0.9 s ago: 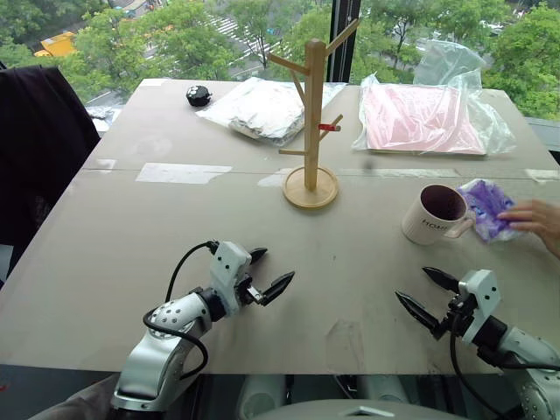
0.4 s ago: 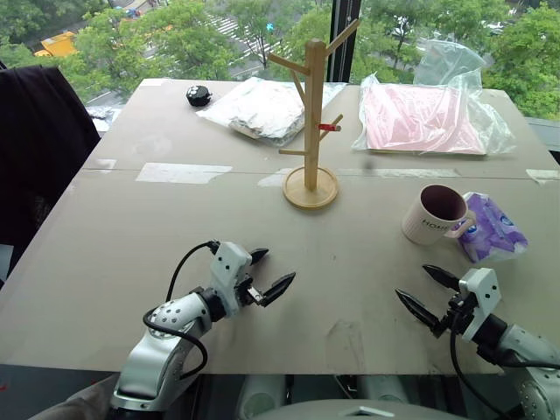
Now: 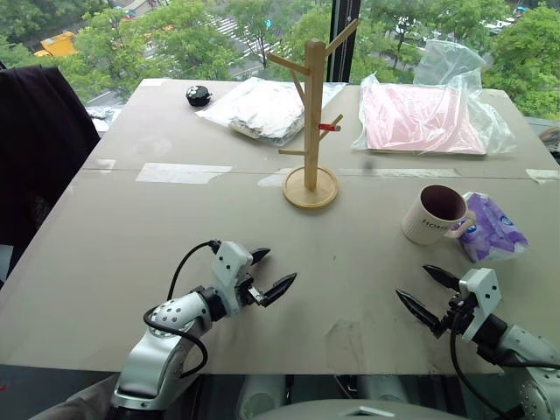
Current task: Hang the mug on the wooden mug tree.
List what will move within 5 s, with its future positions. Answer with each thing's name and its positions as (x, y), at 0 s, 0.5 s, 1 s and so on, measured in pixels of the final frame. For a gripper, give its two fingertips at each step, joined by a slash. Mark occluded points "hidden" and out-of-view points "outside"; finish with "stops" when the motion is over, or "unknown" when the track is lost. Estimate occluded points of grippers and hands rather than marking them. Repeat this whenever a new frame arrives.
pale pink HOME mug: (436, 214) (436, 214) (434, 213) (436, 217) (427, 219) (388, 193) (349, 170) (326, 163) (311, 156) (312, 159) (316, 159)
purple tissue pack: (490, 228) (490, 228) (496, 218) (497, 216) (492, 212) (483, 218) (481, 218) (479, 217) (479, 217) (484, 215) (494, 215)
left gripper: (270, 249)/(297, 272) (292, 232)/(315, 265) (311, 222)/(332, 262) (318, 225)/(337, 267) (321, 225)/(339, 270) (295, 193)/(325, 223) (275, 177)/(310, 203) (264, 156)/(306, 183) (269, 159)/(309, 188) (269, 179)/(307, 207) (268, 238)/(299, 263)
right gripper: (396, 289)/(423, 265) (429, 255)/(465, 242) (445, 229)/(482, 226) (451, 229)/(466, 224) (446, 227)/(455, 220) (410, 178)/(415, 170) (365, 141)/(369, 132) (338, 133)/(342, 125) (327, 130)/(332, 115) (349, 157)/(367, 114) (394, 223)/(420, 195)

